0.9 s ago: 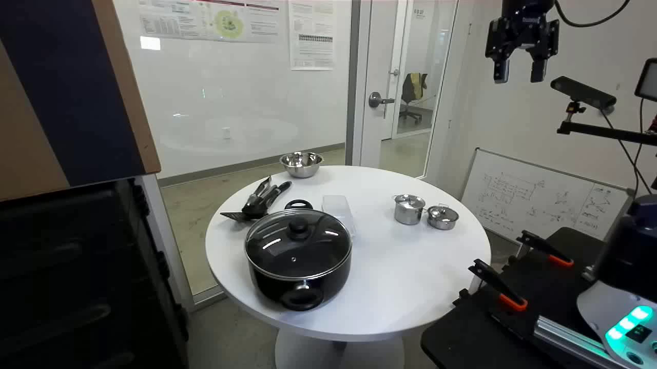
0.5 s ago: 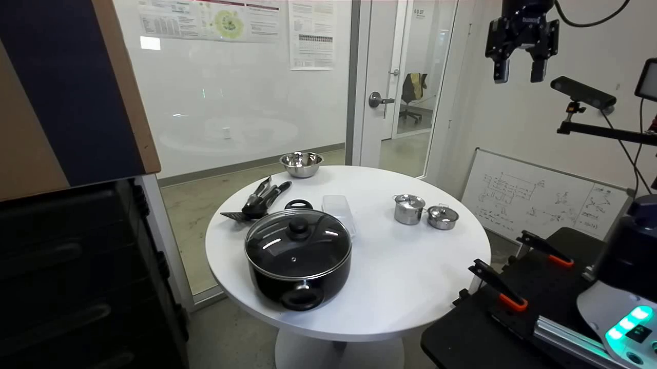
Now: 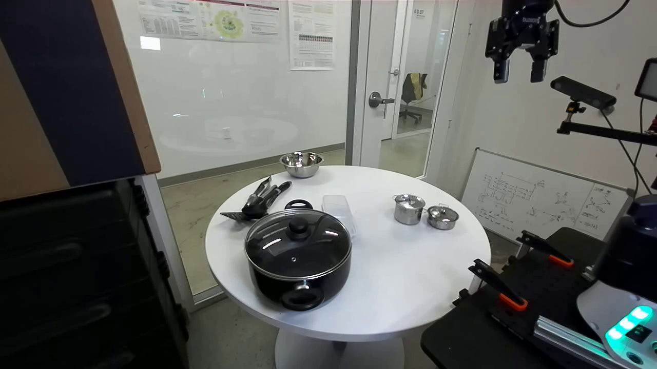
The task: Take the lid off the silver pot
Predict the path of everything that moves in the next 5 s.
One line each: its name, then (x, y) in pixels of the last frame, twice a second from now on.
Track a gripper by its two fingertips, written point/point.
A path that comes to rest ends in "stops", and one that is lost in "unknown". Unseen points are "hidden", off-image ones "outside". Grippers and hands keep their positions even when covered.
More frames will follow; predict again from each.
gripper: (535, 81)/(502, 83) (529, 80)/(497, 83) (486, 86)/(461, 92) (472, 86)/(451, 91) (464, 87)/(444, 93) (432, 100)/(413, 105) (423, 108)/(411, 113) (416, 106)/(406, 111) (415, 117)/(405, 122) (423, 140)/(408, 143) (421, 166)/(402, 170)

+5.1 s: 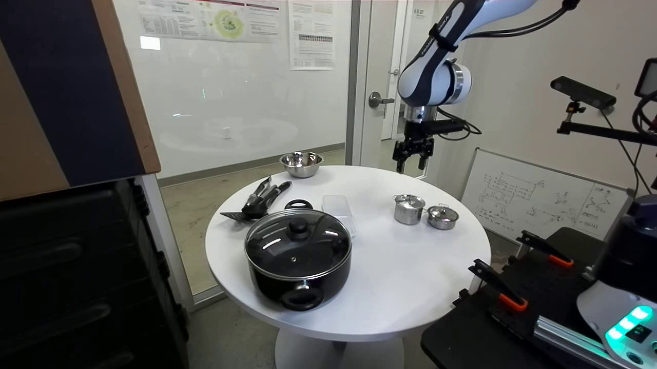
gripper: (421, 169)/(401, 174) (423, 170)/(403, 174) (432, 178)/(409, 179) (429, 189)/(405, 188) (425, 193)/(400, 191) (423, 194)/(398, 192) (423, 199)/(400, 197) (417, 201)/(404, 199) (410, 200)/(410, 200) (409, 196)/(408, 196) (407, 186)/(406, 186)

